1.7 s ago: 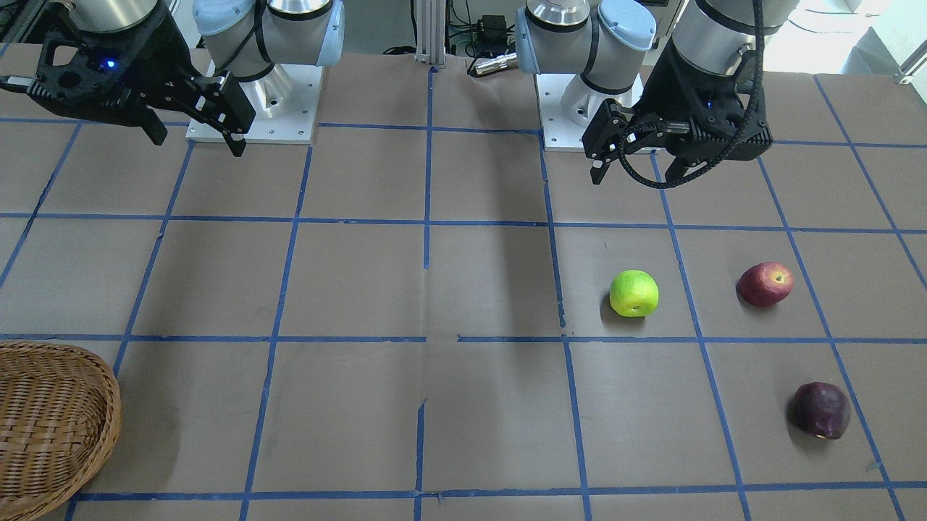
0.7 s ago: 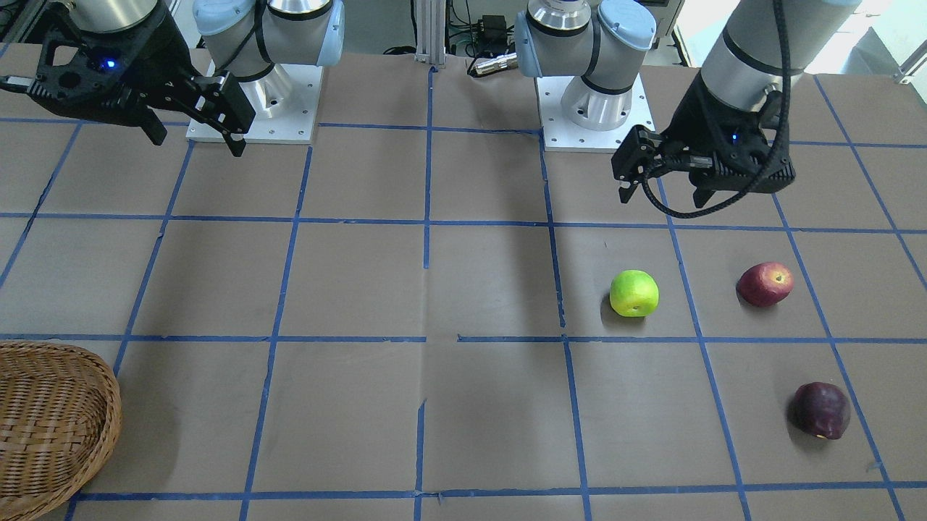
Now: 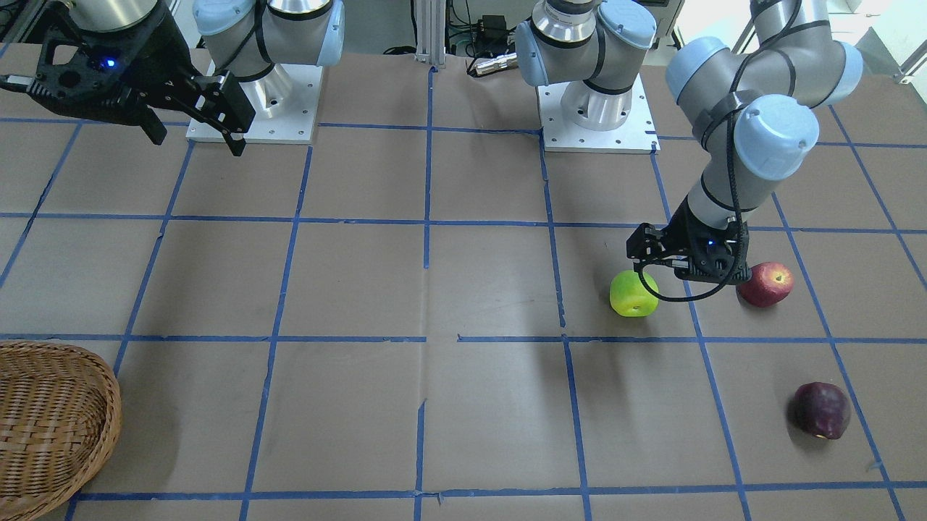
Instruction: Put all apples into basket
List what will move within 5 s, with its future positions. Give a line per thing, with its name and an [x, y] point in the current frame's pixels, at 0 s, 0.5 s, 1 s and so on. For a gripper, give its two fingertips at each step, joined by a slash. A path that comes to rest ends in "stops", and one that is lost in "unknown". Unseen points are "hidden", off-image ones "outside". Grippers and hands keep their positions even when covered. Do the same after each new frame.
green apple: [633, 294] [619, 300] [604, 306] [590, 312] [526, 318] [457, 324] [432, 325] stops
robot's left gripper: [690, 273]/[636, 268] [666, 290]/[616, 284] [659, 299]/[617, 293] [619, 305]/[579, 309] [504, 305]/[466, 317] [457, 304]/[414, 322] [485, 314]/[439, 334] [612, 294]/[559, 303] [752, 270]/[693, 268] [804, 286]/[749, 277] [810, 297]/[758, 285]
robot's right gripper: [238, 154]/[166, 143] [238, 154]/[166, 144] [239, 154]/[166, 144] [239, 154]/[166, 144] [233, 160]/[161, 148] [221, 181]/[152, 167] [215, 204]/[149, 188] [265, 248]/[201, 237] [395, 281]/[336, 272] [446, 299]/[390, 301] [452, 313]/[401, 324]

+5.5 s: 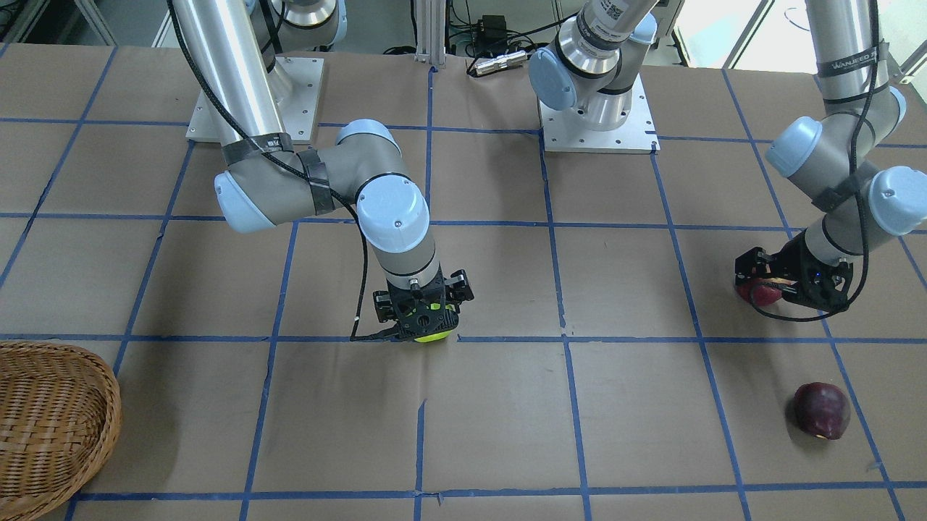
green apple: [433, 321] [384, 337] [335, 352] [271, 368] [138, 387] [24, 408] hidden hidden hidden hidden hidden
red apple: [765, 284] [753, 289] [741, 294] [714, 299] [614, 306] [469, 324] [443, 330] stops
robot's left gripper: [785, 294]/[737, 282] [774, 295]/[731, 284] [774, 294]/[736, 284] [731, 309]/[690, 305] [603, 313]/[561, 319] [480, 326]/[443, 339] [465, 318]/[420, 335] [541, 323]/[490, 341] [691, 346]/[632, 351] [830, 391]/[768, 382] [862, 417]/[800, 405]
robot's right gripper: [455, 309]/[405, 321] [448, 314]/[402, 325] [410, 332]/[359, 340] [308, 363]/[249, 363] [159, 383]/[97, 384] [61, 398]/outside outside outside outside [162, 360]/[88, 364] [374, 333]/[315, 328]

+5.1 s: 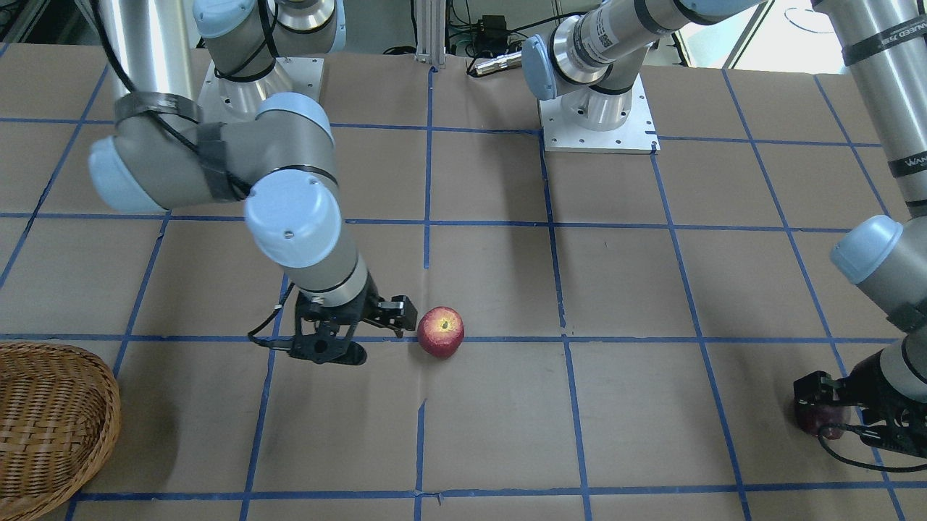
red apple: [440, 331] [440, 334] [440, 334] [439, 336] [431, 339] [320, 346] [205, 351] [82, 355] hidden hidden hidden
dark purple apple: [818, 411] [818, 411] [824, 413] [776, 397] [665, 360] [572, 361] [494, 354] [443, 330] [425, 325] stops
robot's left gripper: [862, 418]/[801, 406] [853, 421]/[796, 406] [848, 422]/[798, 409] [805, 399]/[761, 391] [686, 360]/[643, 362] [569, 344]/[528, 357] [482, 346]/[443, 365] [453, 316]/[409, 337] [456, 313]/[406, 334] [523, 265]/[464, 274] [580, 190]/[513, 185]
robot's right gripper: [395, 331]/[338, 326] [447, 324]/[394, 317] [463, 327]/[412, 320] [468, 330]/[418, 324] [458, 337]/[415, 331] [366, 352]/[319, 341] [184, 352]/[131, 340] [82, 354]/[21, 348] [29, 373]/outside outside outside

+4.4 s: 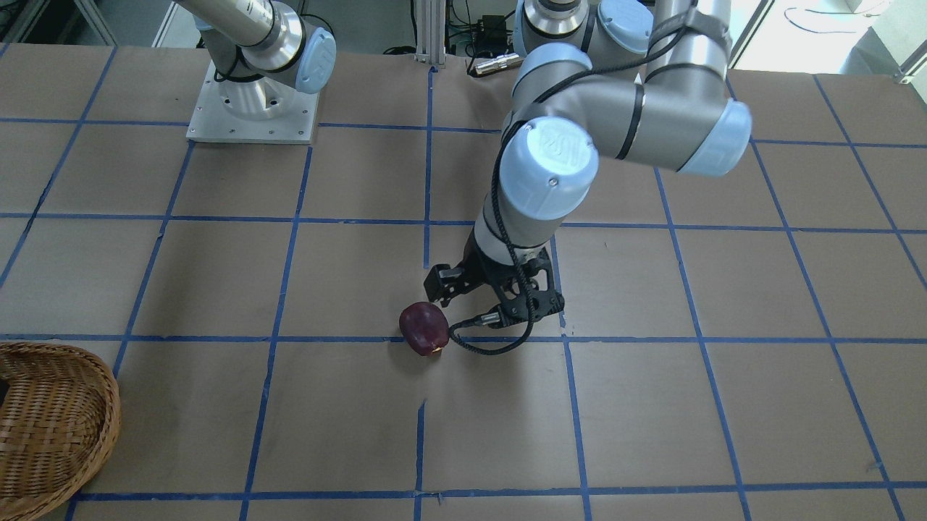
dark purple apple: [424, 330] [424, 330] [424, 330] [424, 330] [424, 330] [424, 330] [424, 330] [424, 330] [424, 331] [424, 332] [378, 342]
robot's left gripper: [502, 285]/[445, 299] [567, 200]/[501, 195] [622, 189]/[552, 181] [645, 186]/[574, 177] [650, 186]/[578, 177] [654, 187]/[582, 178] [662, 189]/[590, 181] stops
robot's right gripper: outside outside outside [20, 394]/outside [213, 364]/[146, 355] [374, 333]/[313, 323] [444, 325]/[388, 316] [442, 333]/[389, 330] [450, 328]/[398, 327] [448, 328]/[399, 328] [436, 339]/[390, 339]

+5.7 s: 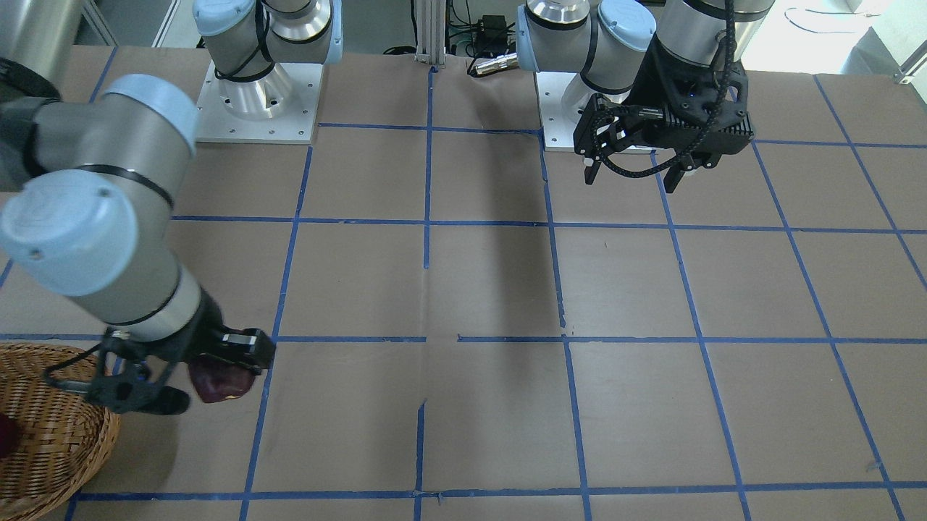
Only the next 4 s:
dark purple apple: [222, 372] [31, 372] [5, 403] [13, 420] [24, 431] [35, 442] stops
robot's right gripper: [259, 367]/[200, 359] [59, 370]/outside [23, 399]/outside [45, 430]/outside [50, 406]/outside [98, 232]/[21, 223] [201, 146]/[124, 139] [239, 145]/[170, 133] [262, 137]/[194, 128]

